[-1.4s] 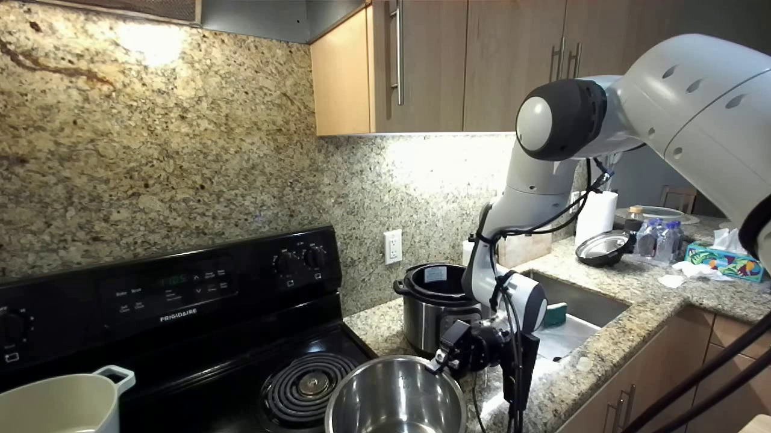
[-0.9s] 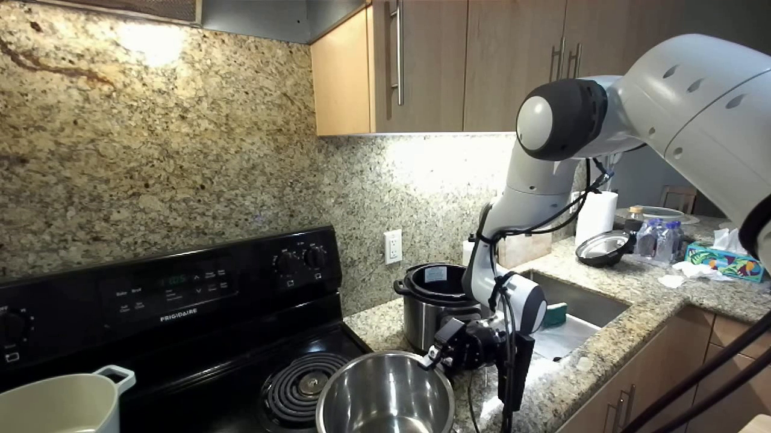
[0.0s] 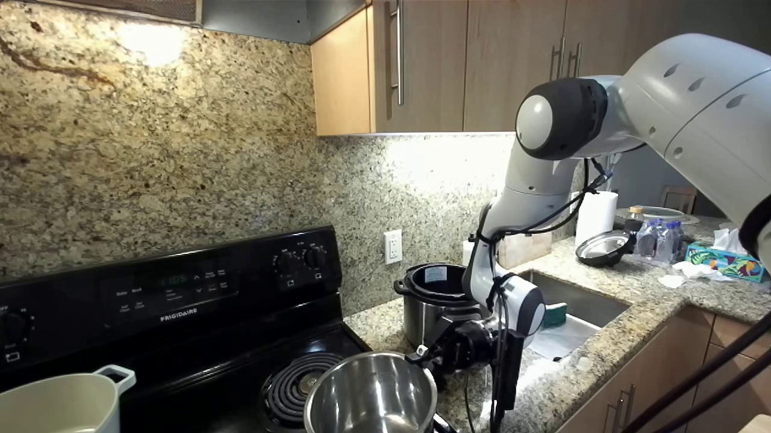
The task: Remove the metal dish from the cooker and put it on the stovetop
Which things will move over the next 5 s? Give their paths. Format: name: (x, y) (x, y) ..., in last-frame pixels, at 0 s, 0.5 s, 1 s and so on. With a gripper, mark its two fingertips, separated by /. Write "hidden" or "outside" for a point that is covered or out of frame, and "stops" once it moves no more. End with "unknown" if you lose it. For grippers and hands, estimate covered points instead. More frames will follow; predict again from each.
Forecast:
gripper: (408, 368)/(409, 363) (409, 380)/(412, 349) (434, 401)/(435, 353) (465, 405)/(468, 357) (468, 383)/(473, 338) (471, 360)/(476, 318) (477, 350)/(478, 311) (458, 335)/(449, 308) (418, 295)/(399, 277) (422, 291)/(386, 281) (444, 330)/(401, 325)

